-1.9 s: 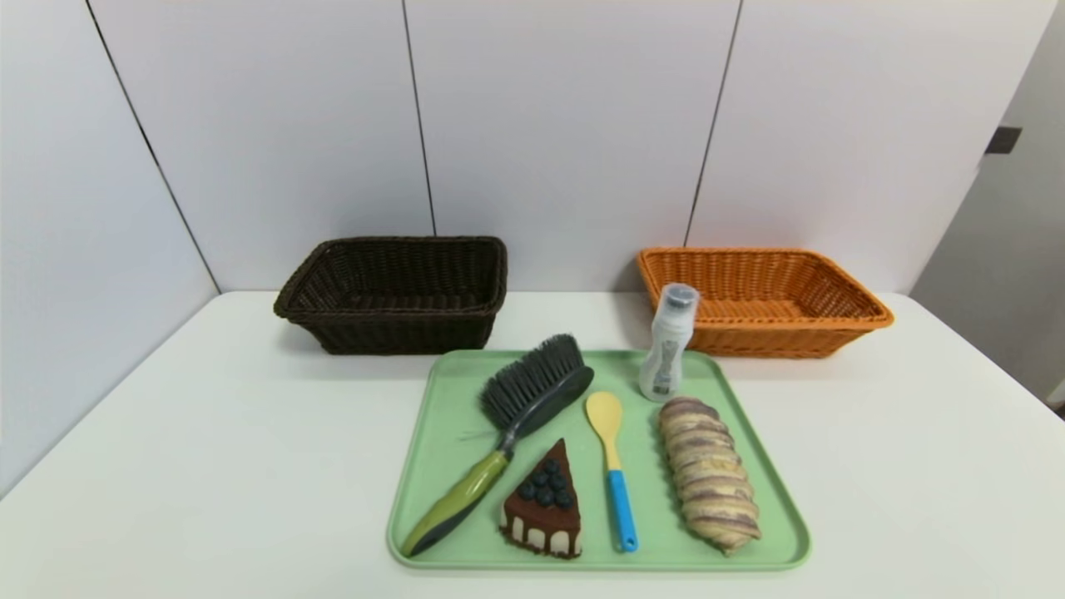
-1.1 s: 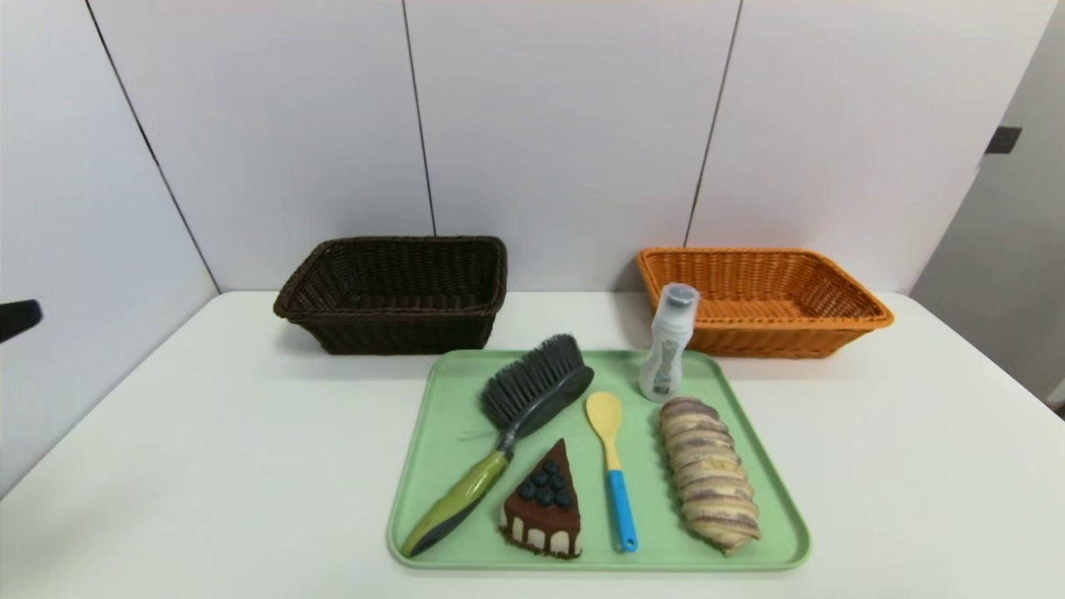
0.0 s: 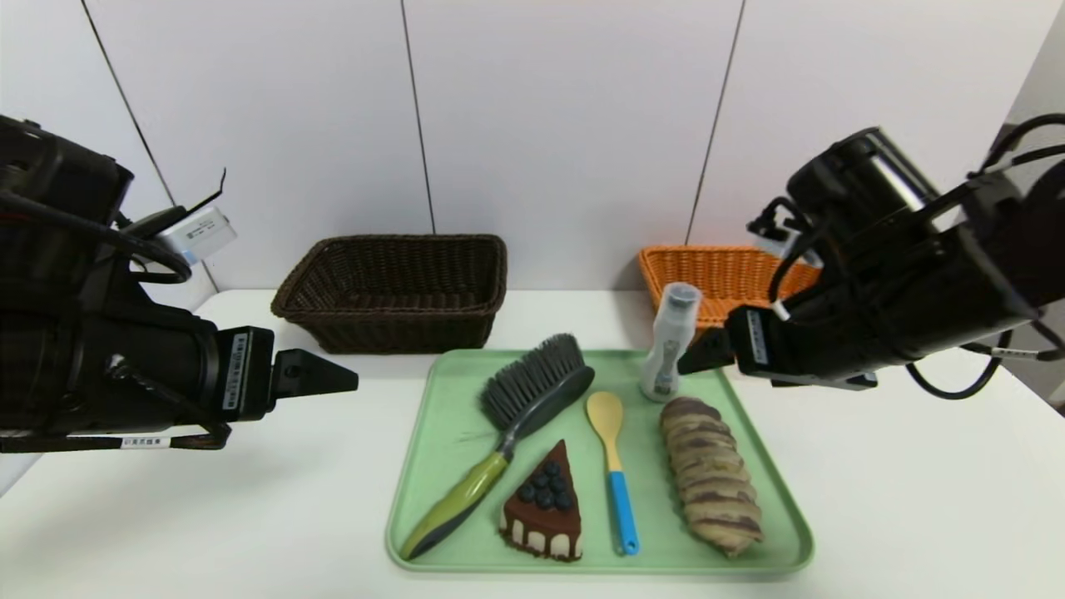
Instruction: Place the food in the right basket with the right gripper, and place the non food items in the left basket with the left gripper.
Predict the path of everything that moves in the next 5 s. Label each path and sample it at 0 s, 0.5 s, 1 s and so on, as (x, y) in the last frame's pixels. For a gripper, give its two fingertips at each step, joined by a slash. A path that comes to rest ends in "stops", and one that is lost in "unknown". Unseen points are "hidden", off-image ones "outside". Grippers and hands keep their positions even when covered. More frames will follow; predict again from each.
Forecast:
striped bread loaf: (709, 474) (709, 474) (709, 474) (711, 473) (746, 469) (779, 403) (779, 268) (756, 210) (729, 246) (726, 276) (734, 290)
robot's left gripper: (258, 390)/(350, 380) (285, 380)/(375, 370) (291, 378)/(380, 368) (292, 376)/(380, 365) (285, 375)/(374, 363) (280, 371)/(370, 359) (275, 369)/(365, 357) (267, 367)/(358, 354) (268, 369)/(359, 356) (271, 373)/(361, 361) (268, 382)/(359, 370)
robot's right gripper: (690, 372)/(777, 381) (665, 432)/(752, 431) (662, 454)/(750, 454) (684, 457)/(725, 458) (722, 453)/(727, 453) (819, 385)/(824, 386) (827, 206)/(830, 209) (763, 194)/(765, 197) (739, 245)/(740, 248) (742, 267)/(743, 271) (739, 251)/(752, 290)

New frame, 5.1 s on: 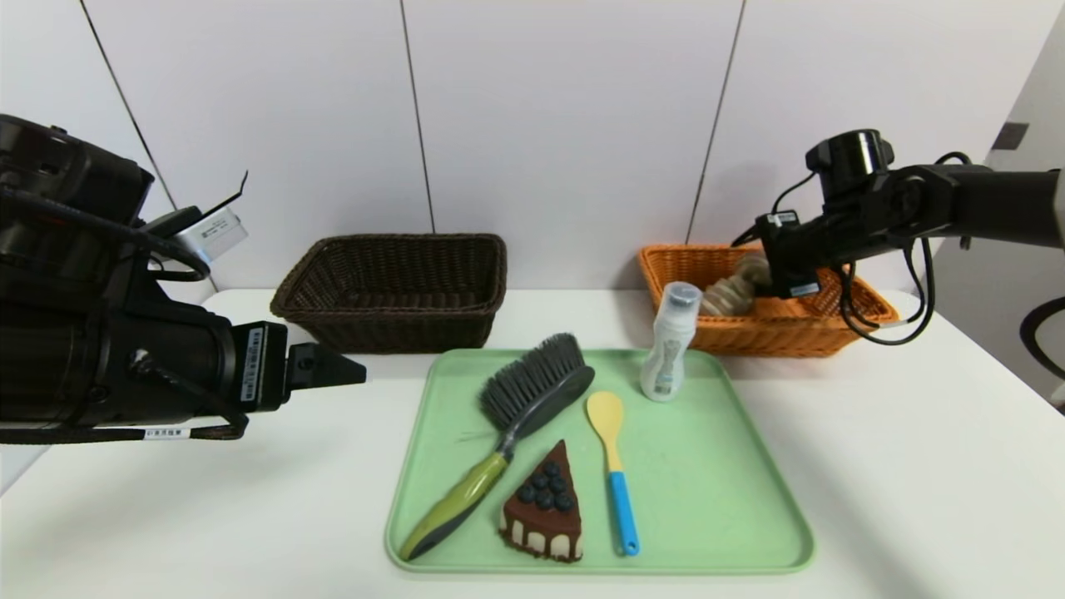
striped bread loaf: (735, 291) (743, 294) (750, 303) (757, 311) (757, 311) (757, 311) (757, 311) (757, 311) hidden hidden hidden
robot's left gripper: (268, 384)/(359, 373) (265, 388)/(357, 377) (261, 387)/(352, 375) (258, 385)/(349, 374) (255, 384)/(346, 373) (291, 408)/(379, 412) (275, 437)/(374, 432) (220, 450)/(326, 445) (184, 466)/(291, 460) (174, 464)/(281, 459) (173, 464)/(280, 459)
robot's right gripper: (740, 247)/(754, 289) (747, 241)/(767, 296) (753, 241)/(784, 300) (765, 235)/(811, 290) (739, 208)/(805, 255) (701, 273)/(788, 312) (676, 442)/(786, 457) (572, 458)/(686, 461) (529, 496)/(643, 484) (505, 511)/(610, 494) (496, 500)/(599, 487)

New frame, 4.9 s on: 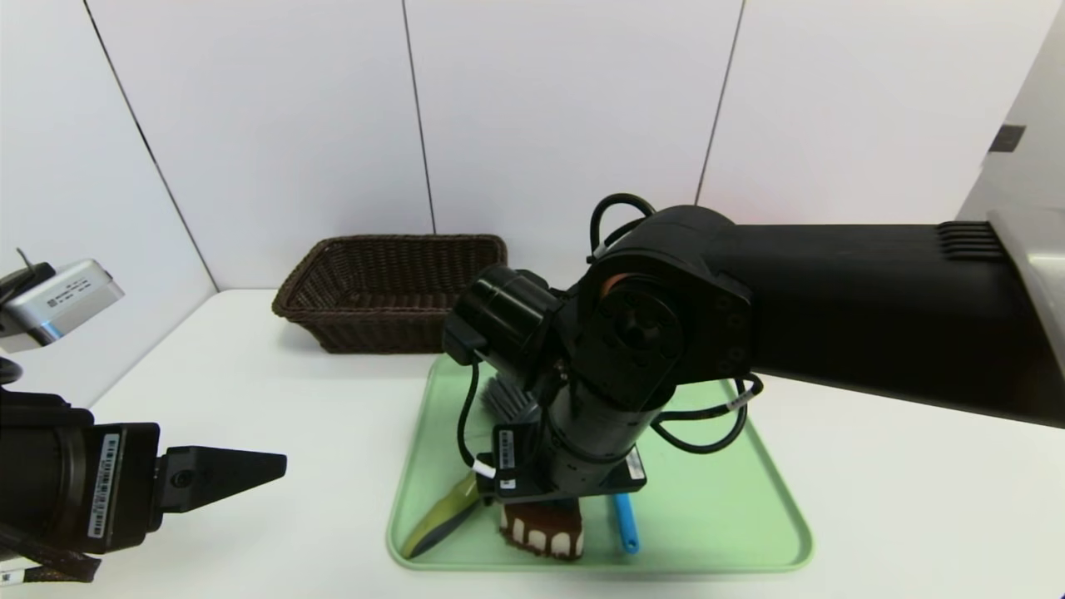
chocolate cake slice: (544, 506) (544, 506) (550, 505) (556, 504) (564, 477) (571, 295) (675, 166) (738, 201) (731, 248) (727, 266) (722, 280)
robot's left gripper: (173, 464)/(280, 459) (174, 464)/(280, 459) (174, 464)/(280, 459) (173, 465)/(279, 459) (170, 471)/(277, 467) (175, 478)/(281, 475) (176, 486)/(281, 484) (182, 488)/(288, 486) (186, 491)/(292, 489) (196, 487)/(301, 484) (200, 487)/(306, 485)
robot's right gripper: (495, 501)/(598, 488) (499, 500)/(601, 488) (502, 505)/(601, 492) (528, 504)/(580, 497) (537, 483)/(583, 480) (530, 295)/(570, 310) (661, 122)/(686, 149) (740, 181)/(762, 205) (726, 236)/(747, 259) (725, 252)/(746, 276) (719, 246)/(754, 286)

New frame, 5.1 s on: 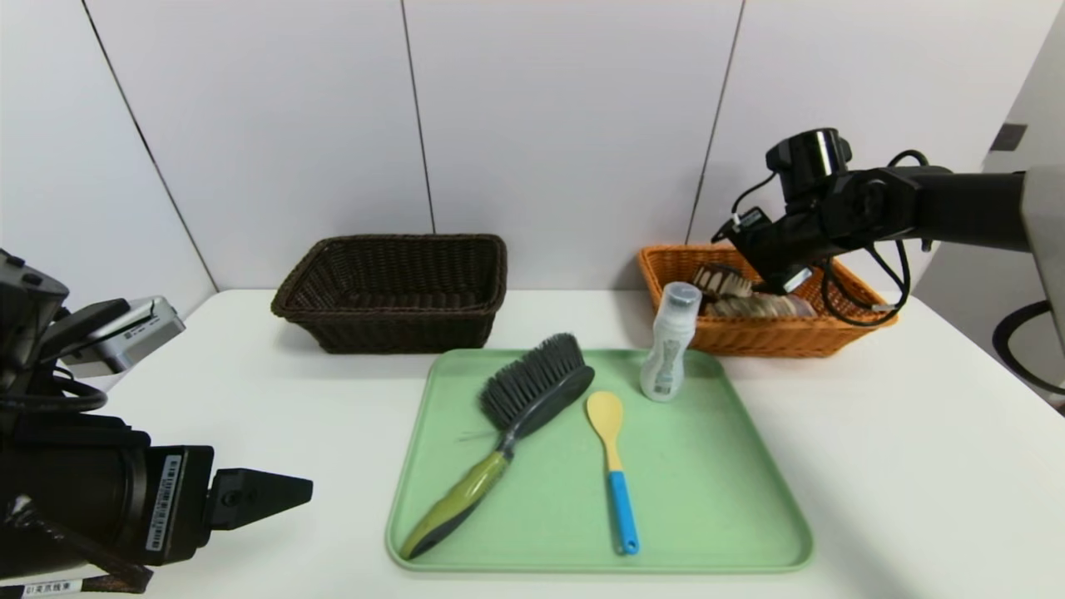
robot's left gripper: (201, 487)/(306, 485) (202, 487)/(307, 485) (199, 469)/(302, 472) (293, 384)/(379, 379) (381, 396)/(465, 424) (422, 419)/(507, 455) (429, 456)/(512, 502) (485, 408)/(579, 431) (583, 434)/(689, 438) (575, 466)/(675, 485) (570, 459)/(664, 478)
robot's right gripper: (721, 243)/(758, 285) (733, 222)/(777, 269) (751, 198)/(810, 240) (762, 226)/(846, 265) (850, 327)/(943, 364) (971, 412)/(1051, 429) (1009, 486)/outside (972, 511)/(1045, 511) (964, 535)/(1041, 535) (965, 543)/(1042, 543) (971, 550)/(1047, 548)

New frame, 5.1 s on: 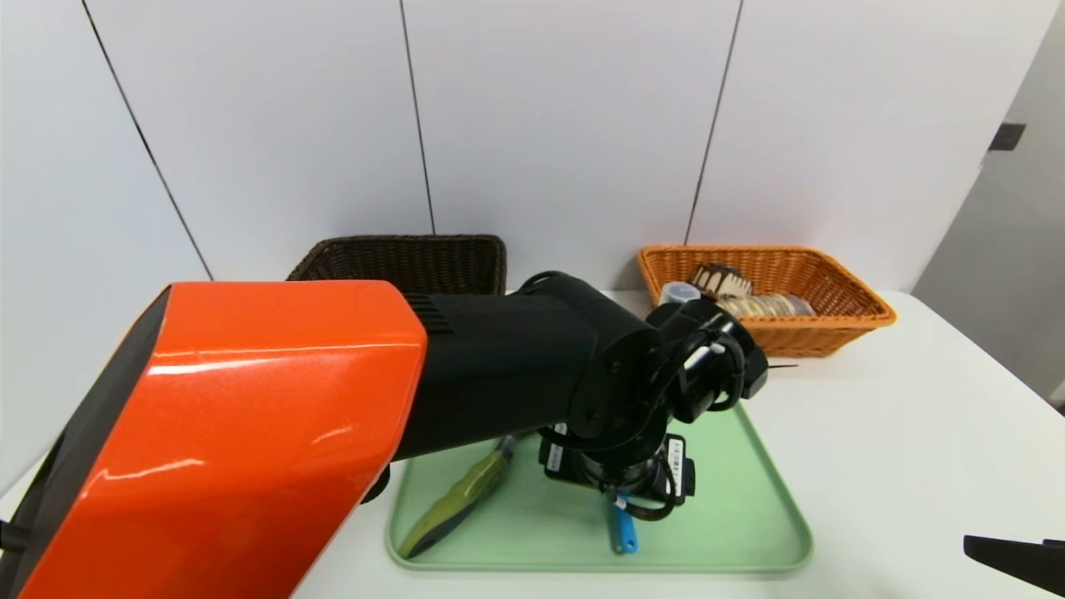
wooden spoon with blue handle: (614, 466) (614, 466) (613, 467) (611, 470) (609, 472) (607, 453) (560, 360) (430, 239) (361, 221) (365, 251) (376, 276)
robot's left gripper: (570, 460)/(664, 479) (567, 461)/(660, 483) (568, 462)/(657, 483) (600, 462)/(629, 469) (612, 464)/(617, 465) (613, 447)/(618, 448) (580, 362)/(586, 362) (417, 230)/(421, 228) (361, 221)/(364, 218) (372, 259)/(375, 257) (374, 274)/(384, 266)
robot's right gripper: (973, 552)/(1049, 550) (980, 559)/(1055, 555) (984, 565)/(1059, 560) (990, 567)/(1063, 560) (994, 568)/outside (998, 574)/outside (993, 572)/outside (938, 476)/(1006, 503) (926, 483)/(999, 511) (919, 497)/(994, 523) (912, 506)/(989, 532)

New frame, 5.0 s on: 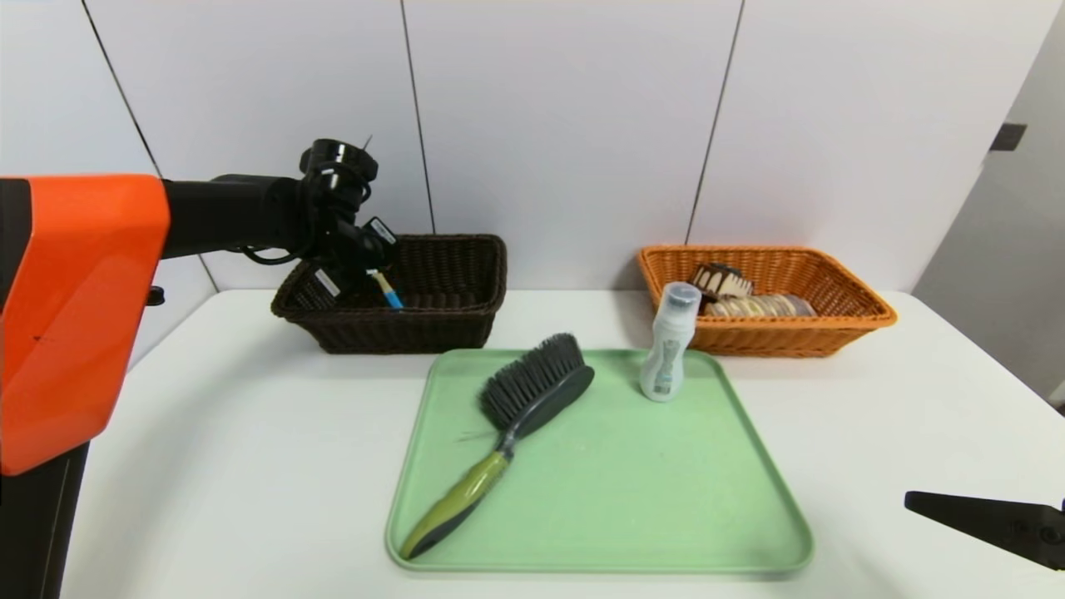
wooden spoon with blue handle: (376, 276) (381, 312) (381, 314) hidden hidden hidden hidden hidden hidden hidden hidden
robot's left gripper: (374, 274)/(384, 266) (360, 277)/(394, 247) (384, 220)/(450, 203) (388, 322)/(468, 343) (382, 396)/(470, 437) (411, 445)/(499, 502) (452, 452)/(541, 504) (453, 457)/(537, 503) (447, 470)/(530, 516) (439, 471)/(518, 515) (434, 473)/(509, 526)
robot's right gripper: (912, 506)/(989, 532) (907, 507)/(984, 533) (899, 511)/(977, 536) (884, 474)/(962, 465) (835, 363)/(918, 332) (790, 311)/(873, 309) (780, 341)/(857, 346) (789, 363)/(867, 367) (794, 362)/(872, 367) (794, 366)/(872, 371) (791, 371)/(869, 375)

